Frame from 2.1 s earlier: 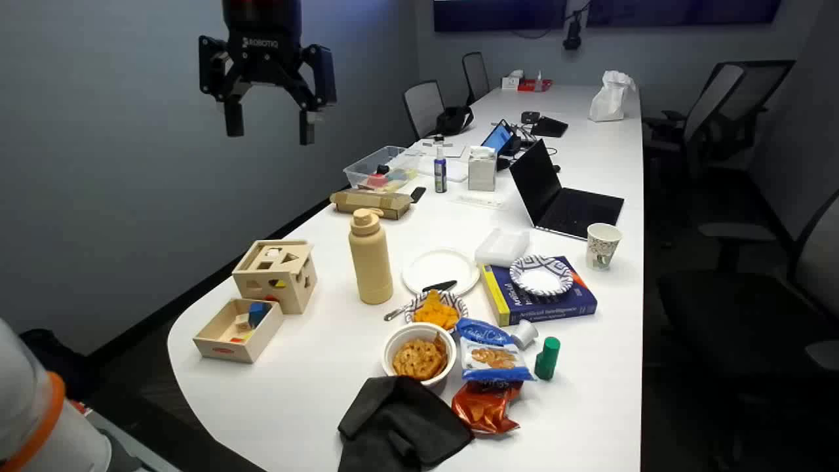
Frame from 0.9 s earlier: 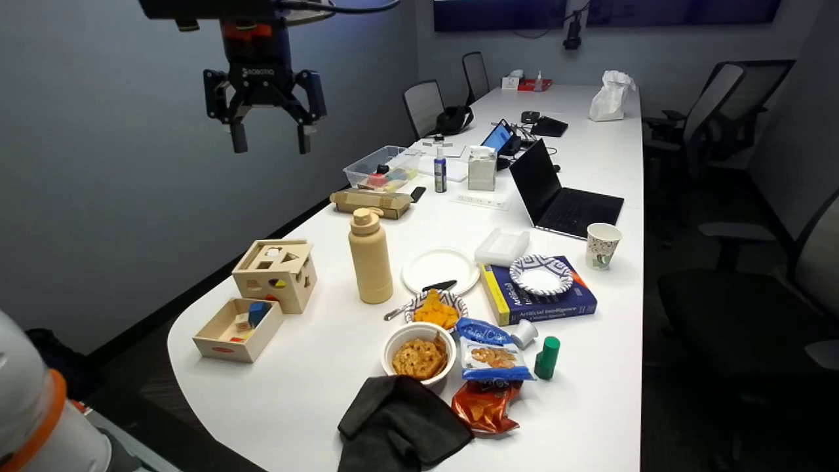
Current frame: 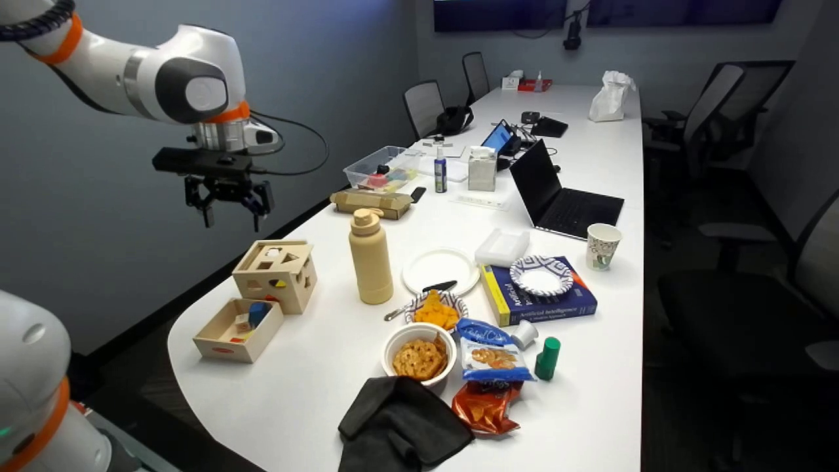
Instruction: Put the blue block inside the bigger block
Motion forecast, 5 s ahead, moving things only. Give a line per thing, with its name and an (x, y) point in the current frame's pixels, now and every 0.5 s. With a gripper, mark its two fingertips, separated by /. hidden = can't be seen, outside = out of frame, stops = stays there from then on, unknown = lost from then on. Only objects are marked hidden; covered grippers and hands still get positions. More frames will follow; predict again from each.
gripper: (258, 232)/(214, 228) (253, 269)/(213, 262) (251, 290)/(211, 284) (255, 298)/(215, 293) (260, 301)/(220, 298) (259, 310)/(219, 310) (256, 310)/(217, 313) (258, 309)/(219, 313) (251, 311)/(212, 317) (251, 304)/(213, 311) (261, 299)/(223, 305)

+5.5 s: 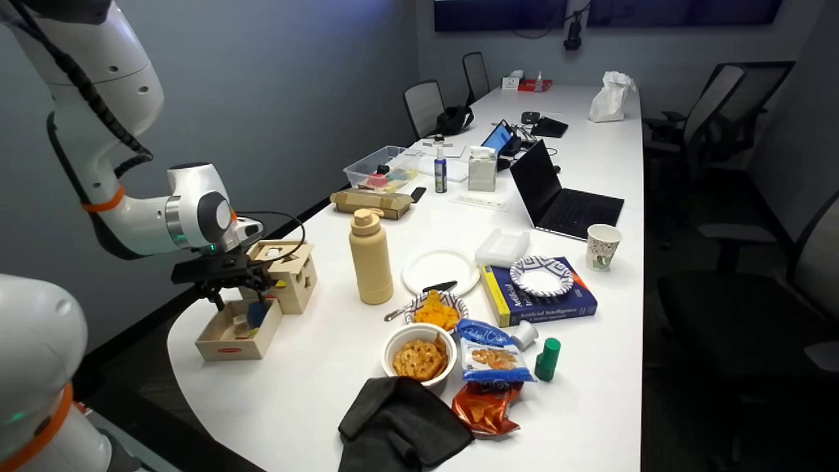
blue block: (257, 315) (257, 315) (257, 315) (256, 315) (251, 315) (233, 308) (209, 300) (210, 262) (227, 249) (238, 249) (250, 249)
gripper: (262, 302)/(224, 308) (265, 306)/(227, 313) (268, 307)/(230, 313) (263, 313)/(242, 316) (260, 314)/(246, 316) (247, 322)/(232, 324) (218, 306)/(202, 308) (219, 259)/(203, 261) (237, 247)/(222, 249) (248, 249)/(234, 250) (258, 250)/(245, 250)

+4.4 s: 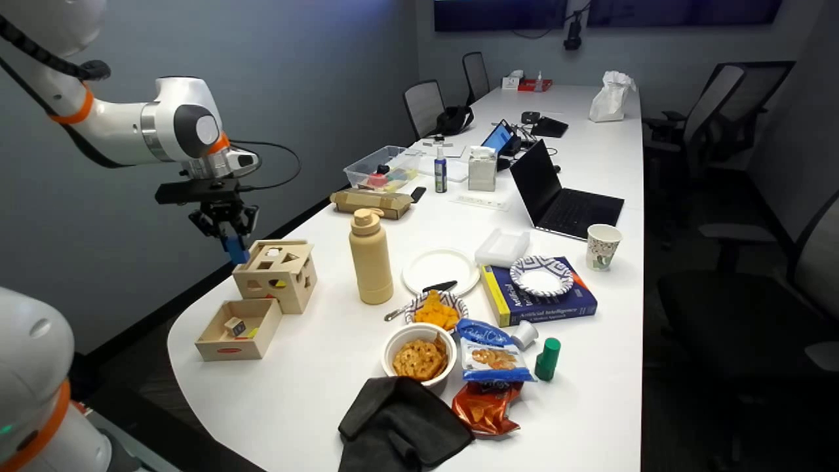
blue block: (236, 249) (248, 249) (256, 251) (262, 254) (262, 254) (262, 254) (261, 254) (261, 254) (258, 257) (253, 267) hidden
gripper: (246, 248)/(231, 250) (257, 249)/(243, 250) (264, 251)/(251, 252) (269, 254)/(256, 254) (270, 254)/(257, 254) (269, 254)/(256, 254) (268, 254)/(256, 254) (268, 254)/(255, 254) (265, 256)/(253, 255) (261, 270)/(248, 270) (266, 270)/(242, 270)

